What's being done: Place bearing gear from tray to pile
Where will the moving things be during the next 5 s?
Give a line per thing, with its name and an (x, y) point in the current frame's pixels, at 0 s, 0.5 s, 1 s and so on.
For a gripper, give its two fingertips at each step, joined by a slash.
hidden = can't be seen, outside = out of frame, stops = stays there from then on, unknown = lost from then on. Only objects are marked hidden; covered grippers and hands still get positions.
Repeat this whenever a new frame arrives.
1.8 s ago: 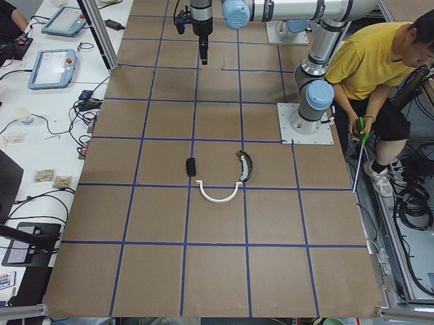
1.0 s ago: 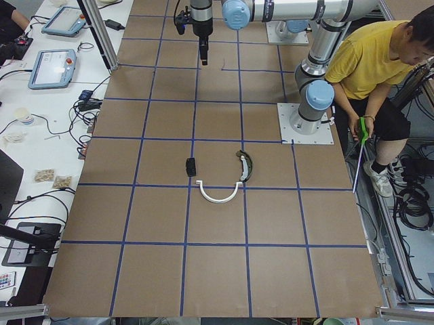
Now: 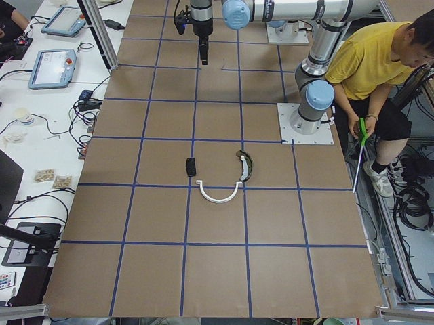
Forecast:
robot's left gripper: (205, 65)/(205, 52) (205, 65)/(205, 52) (205, 65)/(205, 52) (205, 65)/(205, 52) (205, 66)/(205, 52) (205, 66)/(205, 52) (205, 66)/(205, 52) (205, 66)/(205, 52) (205, 66)/(205, 53) (204, 66)/(205, 52) (196, 69)/(196, 55)
robot's right gripper: outside outside outside outside outside outside outside (195, 33)/(196, 31) (204, 67)/(205, 65) (203, 67)/(206, 61) (193, 23)/(193, 14)

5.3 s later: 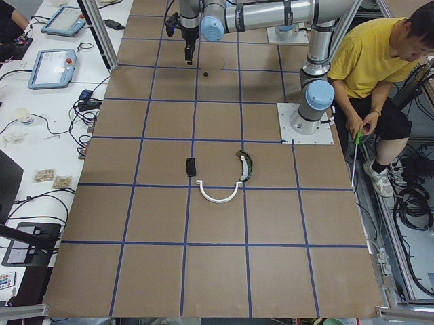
robot's left gripper: (191, 65)/(193, 52) (196, 71)/(200, 60) (200, 76)/(206, 65) (201, 80)/(206, 69) (201, 81)/(206, 71) (203, 79)/(206, 74) (202, 77)/(204, 74) (198, 75)/(198, 75) (202, 78)/(204, 74) (203, 79)/(207, 69) (204, 80)/(207, 73)
robot's right gripper: outside outside outside outside outside outside outside outside outside outside (204, 6)/(204, 5)

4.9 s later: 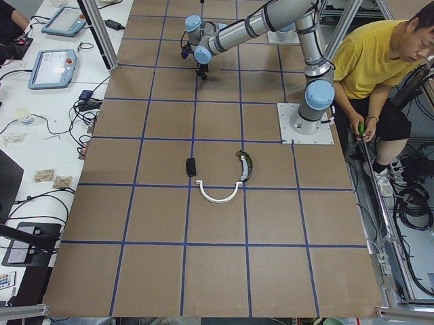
small black bearing gear: (204, 76) (201, 77) (198, 80) (195, 108) (193, 134) (202, 150) (210, 165) (215, 174) stops
robot's left gripper: (204, 80)/(207, 72) (205, 78)/(206, 76) (198, 80)/(199, 77) (188, 106)/(189, 102) (197, 141)/(198, 136) (209, 165)/(209, 160) (215, 173)/(215, 169) (216, 175)/(216, 171) (214, 179)/(214, 163) (195, 153)/(196, 137) (189, 109)/(189, 96)
robot's right gripper: (204, 4)/(204, 3) (203, 17)/(203, 15) (205, 30)/(205, 28) (210, 54)/(211, 52) (211, 73)/(212, 71) (197, 49)/(199, 43) outside outside outside stops

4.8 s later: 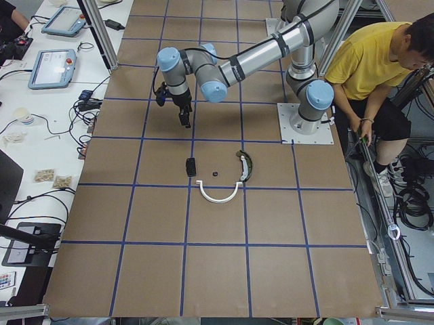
small black bearing gear: hidden hidden hidden (210, 72) (210, 72) (210, 72) (209, 72) (208, 72) (208, 72) (197, 89) (188, 111)
robot's left gripper: (189, 129)/(191, 114) (193, 94)/(192, 82) (199, 77)/(199, 66) (205, 72)/(206, 60) (209, 75)/(210, 64) (208, 78)/(209, 67) (208, 78)/(209, 70) (209, 77)/(210, 72) (208, 75)/(208, 72) (195, 79)/(195, 76) (188, 119)/(188, 115)

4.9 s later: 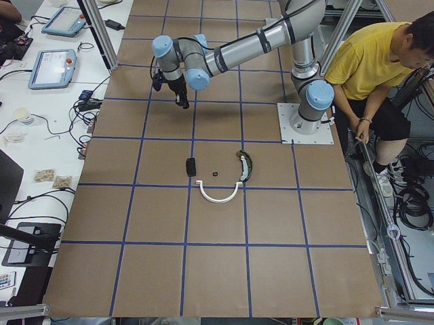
small black bearing gear: (186, 106) (197, 133) (208, 160) (210, 167) (210, 169) (209, 172) (209, 176) (208, 179) stops
robot's left gripper: (187, 111)/(187, 107) (199, 150)/(199, 146) (213, 164)/(212, 160) (214, 168)/(214, 164) (214, 169)/(213, 165) (214, 172)/(213, 162) (213, 173)/(212, 157) (213, 170)/(212, 160) (203, 163)/(204, 147) (181, 118)/(186, 104) (190, 72)/(194, 59)

